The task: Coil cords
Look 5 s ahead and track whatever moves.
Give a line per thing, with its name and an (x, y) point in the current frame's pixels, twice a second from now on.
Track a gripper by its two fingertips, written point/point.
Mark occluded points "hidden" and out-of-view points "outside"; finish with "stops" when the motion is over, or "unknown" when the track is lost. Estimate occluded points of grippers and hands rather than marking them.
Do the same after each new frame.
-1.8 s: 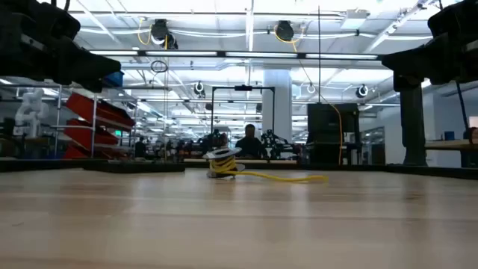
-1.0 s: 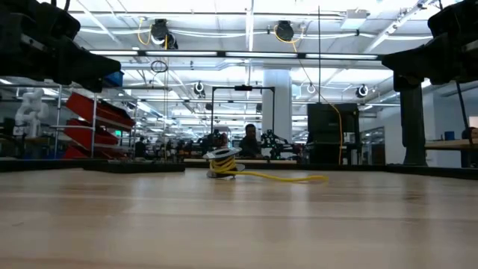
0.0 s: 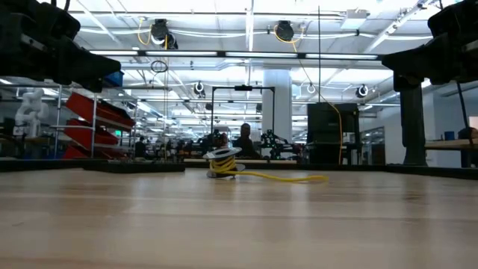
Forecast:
robot's left gripper: (120, 65)/(120, 65) (120, 65)/(120, 64) (120, 65)/(120, 65) (120, 65)/(120, 65) (120, 65)/(120, 65) (120, 65)/(120, 65) (120, 65)/(120, 65) (120, 65)/(120, 64) (122, 61)/(122, 61) (124, 42)/(124, 42) (121, 7)/(121, 7)
robot's right gripper: (382, 61)/(382, 61) (382, 61)/(382, 61) (382, 61)/(382, 61) (382, 61)/(382, 61) (382, 61)/(382, 61) (382, 61)/(382, 61) (382, 60)/(382, 60) (387, 15)/(387, 15) outside outside outside

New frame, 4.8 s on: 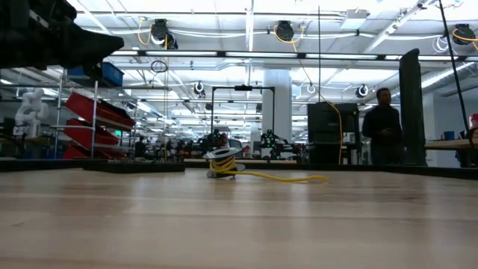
robot's left gripper: (124, 37)/(124, 37) outside outside outside outside outside stops
robot's right gripper: outside outside (302, 20)/(302, 20) (281, 35)/(281, 35) outside (320, 37)/(320, 38) (273, 85)/(273, 85) (248, 142)/(247, 140) (249, 154)/(239, 139) (236, 161)/(226, 141) (237, 159)/(229, 145)

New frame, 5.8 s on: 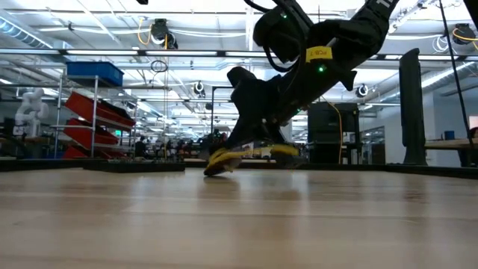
metal spool: (220, 159) (215, 107) (226, 41) (227, 27) (226, 23) (226, 27) (226, 27) (225, 28) (224, 29) (224, 30) (219, 40)
yellow cord: (240, 155) (236, 81) (235, 19) (233, 10) (232, 7) (232, 10) (232, 10) (232, 10) (232, 12) (233, 13) (242, 25)
robot's left gripper: outside (181, 4)/(180, 3) (201, 5)/(195, 5) (207, 9)/(203, 16) (207, 9)/(203, 15) (211, 31)/(209, 36) (214, 19)/(213, 23) (213, 21)/(213, 22) (213, 23)/(213, 23) (213, 23)/(213, 23) (206, 32)/(207, 32)
robot's right gripper: (228, 145)/(227, 145) (227, 95)/(227, 95) (238, 38)/(238, 38) (238, 24)/(238, 24) (237, 21)/(237, 21) (237, 25)/(237, 25) (238, 26)/(238, 26) (238, 26)/(238, 26) (239, 29)/(238, 29) (263, 21)/(261, 22) outside

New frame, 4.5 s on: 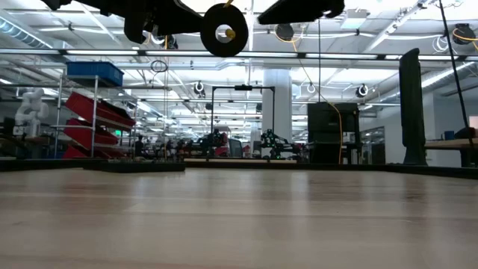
metal spool: (224, 30) (219, 40) (214, 42) (213, 42) (213, 42) (213, 42) (214, 40) stops
yellow cord: (233, 13) (242, 25) (238, 30) (236, 30) (236, 30) (236, 30) (237, 27) (238, 22) (239, 20) (239, 23) (233, 21)
robot's left gripper: (213, 23)/(213, 23) (206, 32)/(207, 32) (203, 32)/(203, 32) (202, 33)/(202, 33) (202, 33)/(202, 33) (202, 33)/(202, 33) (202, 32)/(202, 32) (205, 26)/(205, 26) (205, 27)/(205, 27) stops
robot's right gripper: (263, 21)/(261, 22) outside (283, 6)/(280, 12) (294, 16)/(292, 20) (294, 19)/(294, 19) (295, 15)/(293, 21) (296, 18)/(294, 21) (296, 25)/(296, 25) (294, 19)/(293, 21) (294, 19)/(293, 21) (292, 17)/(291, 17)

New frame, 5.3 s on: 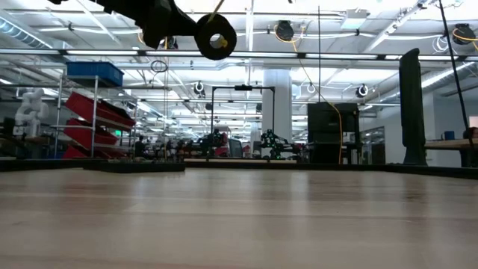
metal spool: (215, 37) (219, 22) (214, 13) (210, 5) (204, 5) (200, 12) (207, 0) (207, 0) (204, 1) (206, 1) (210, 0)
yellow cord: (223, 15) (211, 6) (216, 4) (222, 1) (216, 1) (195, 2) (201, 1) (235, 6) (237, 0) (209, 0) (210, 0)
robot's left gripper: (204, 27)/(204, 27) (207, 14)/(207, 14) outside outside outside (188, 0)/(188, 0) outside outside outside outside outside
robot's right gripper: outside outside (243, 56)/(243, 56) (280, 46)/(280, 46) outside outside outside (275, 25)/(275, 25) outside outside outside

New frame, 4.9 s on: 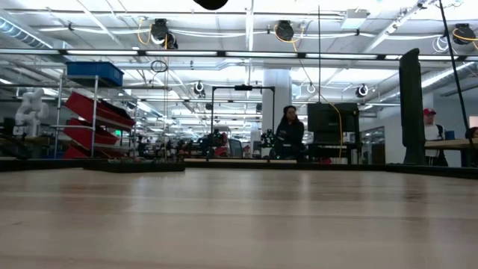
metal spool: (211, 0) hidden hidden hidden (178, 0) (183, 0) hidden hidden hidden hidden hidden
yellow cord: hidden (189, 7) (201, 33) (240, 38) (256, 13) hidden (187, 0) (181, 13) (195, 44) (239, 52) (261, 22)
robot's right gripper: outside outside (231, 15)/(231, 15) (261, 42)/(261, 42) outside outside outside outside (216, 39)/(216, 39) (253, 29)/(253, 29) outside

